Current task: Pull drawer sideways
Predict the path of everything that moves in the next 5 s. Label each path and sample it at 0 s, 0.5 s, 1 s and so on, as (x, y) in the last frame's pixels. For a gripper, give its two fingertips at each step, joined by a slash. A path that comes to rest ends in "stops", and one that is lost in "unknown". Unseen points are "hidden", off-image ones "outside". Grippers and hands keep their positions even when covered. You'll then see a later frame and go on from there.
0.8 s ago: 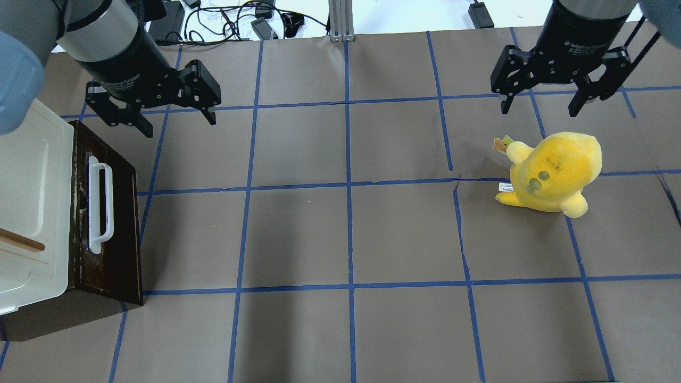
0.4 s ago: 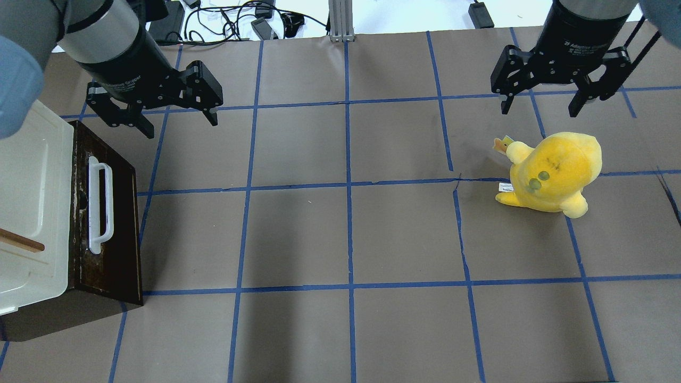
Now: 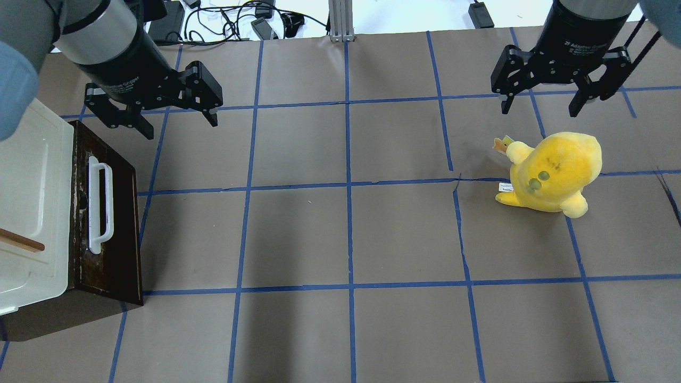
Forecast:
robot's left gripper: (157, 135)/(214, 122) (172, 143)/(228, 132) (203, 161)/(254, 156) (192, 201)/(239, 208) (149, 202)/(191, 223) (112, 198)/(150, 225) (93, 197)/(130, 223) (93, 198)/(119, 216) (98, 202)/(109, 210) (101, 201)/(111, 208) (110, 197)/(119, 205)

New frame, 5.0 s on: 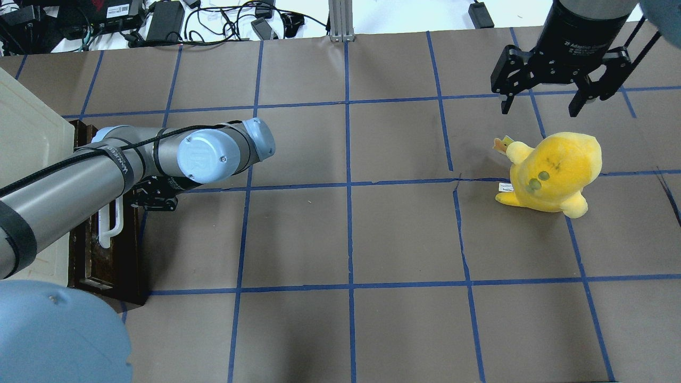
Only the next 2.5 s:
dark wooden drawer with white handle: (98, 205) (104, 204) (110, 204) (116, 204) stops
robot's left gripper: (110, 197)/(119, 205) (118, 192)/(127, 201) (129, 189)/(138, 197) (139, 189)/(148, 197) stops

